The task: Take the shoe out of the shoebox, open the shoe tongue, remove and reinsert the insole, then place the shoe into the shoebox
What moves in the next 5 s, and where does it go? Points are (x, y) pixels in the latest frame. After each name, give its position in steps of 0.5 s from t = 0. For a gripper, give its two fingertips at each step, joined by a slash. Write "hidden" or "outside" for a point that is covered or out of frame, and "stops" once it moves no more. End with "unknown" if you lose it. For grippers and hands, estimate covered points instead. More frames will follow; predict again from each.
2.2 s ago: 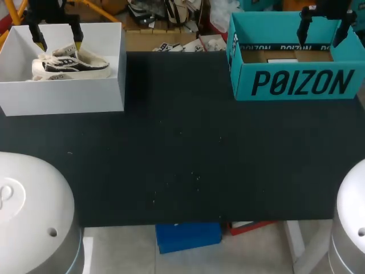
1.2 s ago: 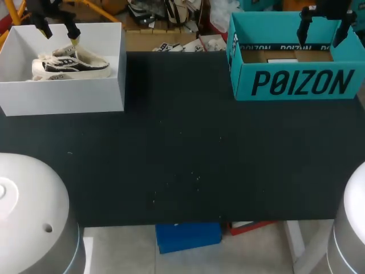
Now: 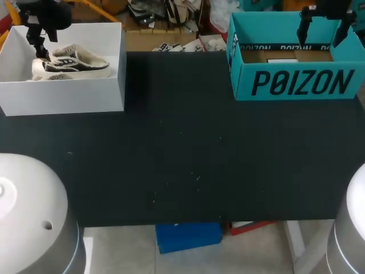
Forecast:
black and white canvas shoe: (59, 91) (59, 91) (59, 91) (59, 91) (59, 91) (59, 90) (58, 83) (57, 65) (72, 56) (100, 66) (137, 100)
robot's left gripper: (55, 42)/(49, 60) (54, 51)/(46, 67) (55, 62)/(49, 77) (58, 70)/(54, 83) (62, 75)/(60, 86) (63, 84)/(62, 87) (63, 78)/(63, 78) (61, 58)/(60, 59) (67, 40)/(67, 41) (105, 47)/(104, 48) (148, 88)/(147, 89)

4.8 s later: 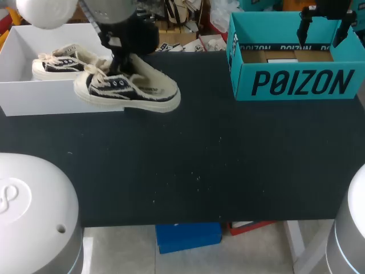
black and white canvas shoe: (127, 87) (152, 118) (164, 135) (167, 144) stops
robot's left gripper: (132, 72)/(132, 73) (157, 104)/(157, 104) (169, 123)/(169, 123) (169, 135)/(168, 135) (176, 120)/(174, 135) (159, 108)/(158, 131) (147, 107)/(144, 131) (149, 110)/(146, 134) (131, 117)/(126, 140) (126, 118)/(122, 142) (126, 118)/(122, 142)
robot's right gripper: (302, 47)/(331, 46) (302, 47)/(331, 46) (302, 47)/(331, 46) (302, 47)/(331, 46) (302, 47)/(331, 46) (302, 47)/(331, 46) (302, 47)/(331, 46) (302, 47)/(331, 46) (302, 47)/(331, 46) (299, 43)/(327, 41) (286, 53)/(309, 41)

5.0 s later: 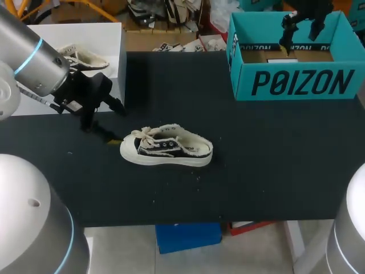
robot's right gripper: (286, 53)/(309, 41) (262, 66)/(273, 47) (266, 74)/(262, 53) (252, 97)/(238, 75) (240, 119)/(232, 93) (233, 123)/(227, 96) (222, 140)/(219, 113) (217, 136)/(216, 109) (212, 150)/(216, 124) (204, 157)/(208, 132) (198, 161)/(202, 138)

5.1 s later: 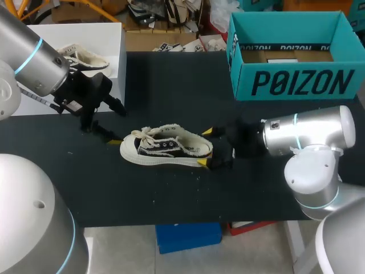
robot's left gripper: (126, 118)/(122, 142) (126, 118)/(122, 142) (126, 118)/(122, 142) (126, 118)/(122, 142) (126, 121)/(128, 142) (126, 122)/(132, 140) (144, 118)/(162, 127) (141, 122)/(166, 119) (156, 120)/(182, 123) (164, 122)/(192, 126) (164, 123)/(193, 130)
robot's right gripper: (197, 162)/(201, 139) (195, 163)/(200, 141) (192, 164)/(196, 142) stops

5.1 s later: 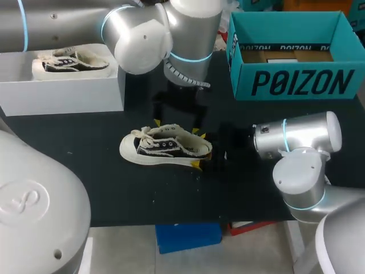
robot's left gripper: (162, 124)/(190, 131) (160, 126)/(188, 135) (157, 135)/(183, 146) (159, 135)/(178, 146) (168, 141)/(170, 142) (169, 131)/(170, 131) (161, 124)/(161, 124) (150, 124)/(151, 124) (144, 122)/(144, 122) (143, 120)/(144, 120) (137, 126)/(138, 126)

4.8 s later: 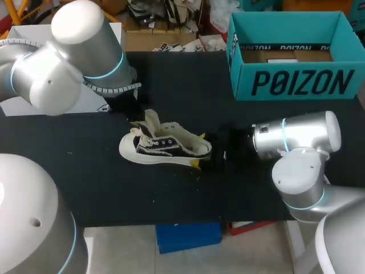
robot's left gripper: (139, 123)/(140, 123) (134, 130)/(135, 130) (132, 125)/(144, 125) (141, 110)/(157, 118) (173, 113)/(174, 114) (177, 112)/(177, 112) (173, 116)/(173, 116) (171, 120)/(171, 120) (173, 118)/(173, 118) (174, 127)/(174, 127) (174, 140)/(174, 140)

